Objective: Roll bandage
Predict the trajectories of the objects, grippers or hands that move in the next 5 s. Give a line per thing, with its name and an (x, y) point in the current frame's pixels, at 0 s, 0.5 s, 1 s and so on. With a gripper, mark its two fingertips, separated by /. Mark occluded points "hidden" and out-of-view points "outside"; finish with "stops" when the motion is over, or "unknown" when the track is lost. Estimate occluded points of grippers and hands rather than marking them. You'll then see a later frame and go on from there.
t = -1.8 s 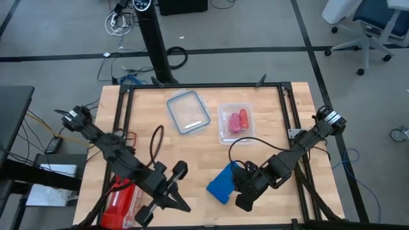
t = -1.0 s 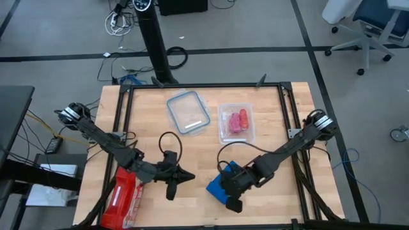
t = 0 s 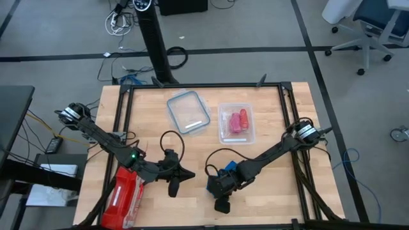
blue bandage: (226, 180) (228, 177) (232, 174) (233, 174) (235, 172) stops
robot's left gripper: (195, 176)/(195, 176) (195, 177)/(195, 177) (195, 179)/(195, 179) (195, 179)/(195, 180) (195, 180)/(195, 180) (195, 181)/(195, 181) (196, 181)/(196, 181) (206, 160)/(206, 160) (208, 142)/(208, 142) (206, 129)/(206, 129) (209, 109)/(209, 109)
robot's right gripper: (215, 199)/(215, 198) (230, 181)/(230, 181) (236, 171)/(236, 171) (226, 185)/(226, 185) (233, 180)/(233, 180) (244, 161)/(244, 161) (247, 156)/(247, 156) (248, 162)/(248, 162) (234, 144)/(234, 144) (229, 135)/(231, 132) (227, 121)/(229, 117)

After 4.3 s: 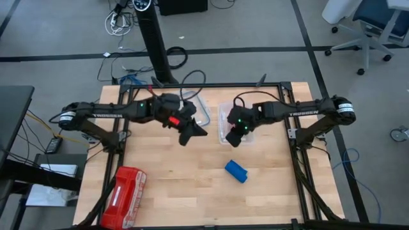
clear bag with pink and red rolls: (237, 121) (237, 121) (237, 121) (237, 121) (238, 120) (238, 120) (238, 118) (235, 113) (229, 104) (224, 99) (219, 94)
robot's left gripper: (207, 134)/(207, 134) (207, 119)/(207, 119) (209, 104)/(209, 104) (209, 106)/(209, 106) (208, 109)/(208, 110) (208, 111)/(208, 111) (209, 111)/(209, 111) (210, 112)/(210, 112) (206, 103)/(206, 103) (208, 96)/(208, 96) (205, 91)/(207, 92)
robot's right gripper: (230, 135)/(231, 134) (229, 131)/(231, 127) (229, 118)/(230, 114) (225, 127)/(225, 121) (229, 131)/(228, 124) (230, 127)/(230, 126) (234, 123)/(234, 123) (225, 109)/(225, 109) (220, 100)/(220, 100) (216, 93)/(216, 93) (214, 87)/(214, 87)

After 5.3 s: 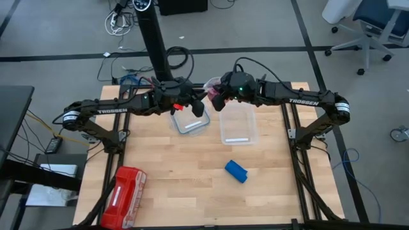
clear bag with pink and red rolls: (216, 91) (219, 88) (218, 90) (218, 90) (216, 93) (214, 99) (212, 106) (212, 112) (213, 117) (212, 120) (210, 120)
robot's left gripper: (205, 90)/(207, 93) (206, 96)/(208, 99) (206, 93)/(208, 95) (207, 92)/(209, 95) (205, 89)/(207, 90) (207, 89)/(207, 89) (207, 96)/(207, 96) (207, 105)/(207, 105) (208, 111)/(208, 111) stops
robot's right gripper: (214, 87)/(214, 87) (218, 84)/(218, 84) (215, 89)/(215, 89) (216, 87)/(216, 87) (215, 89)/(215, 89) (213, 96)/(214, 93) (220, 110)/(223, 104) (220, 118)/(220, 112) (214, 112)/(214, 106) (213, 114)/(213, 107) (210, 111)/(210, 105)

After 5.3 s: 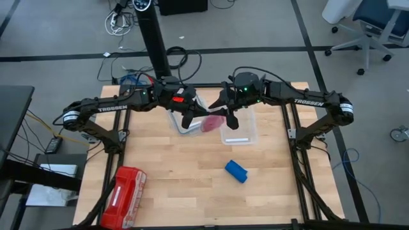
robot's right gripper: (210, 114)/(209, 109) (209, 113)/(209, 111) (214, 115)/(213, 114) (217, 116)/(217, 116) (221, 119)/(221, 118) (227, 122)/(227, 121) (233, 125)/(233, 124) (236, 125)/(236, 124) (236, 125)/(236, 120) (234, 122)/(233, 117) (232, 123)/(232, 118)

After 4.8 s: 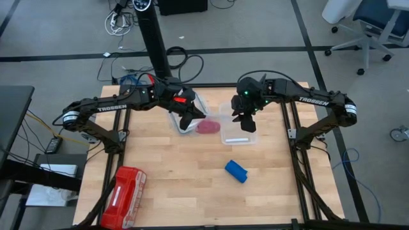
clear bag with pink and red rolls: (211, 124) (211, 123) (213, 123) (220, 125) (221, 123) (220, 123) (220, 123) (220, 123) (220, 123) (218, 123) (215, 127)

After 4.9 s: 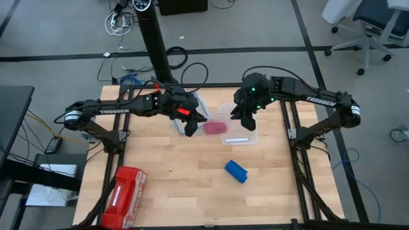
clear bag with pink and red rolls: (216, 125) (213, 134) (211, 141) (209, 149) (206, 152) (217, 151) (222, 152) stops
robot's left gripper: (207, 120)/(207, 120) (206, 127)/(206, 127) (200, 142)/(200, 142) (200, 147)/(200, 147) (201, 148)/(201, 148) (214, 148)/(214, 148) (212, 149)/(212, 149) (211, 150)/(211, 150) (211, 149)/(211, 149) stops
robot's right gripper: (231, 119)/(231, 115) (239, 122)/(239, 118) (235, 127)/(235, 123) (235, 129)/(235, 125) (235, 131)/(235, 128) (241, 133)/(240, 130) (246, 139)/(245, 136) (235, 142)/(235, 139) (246, 149)/(246, 145) (238, 153)/(239, 149) (232, 150)/(232, 148)

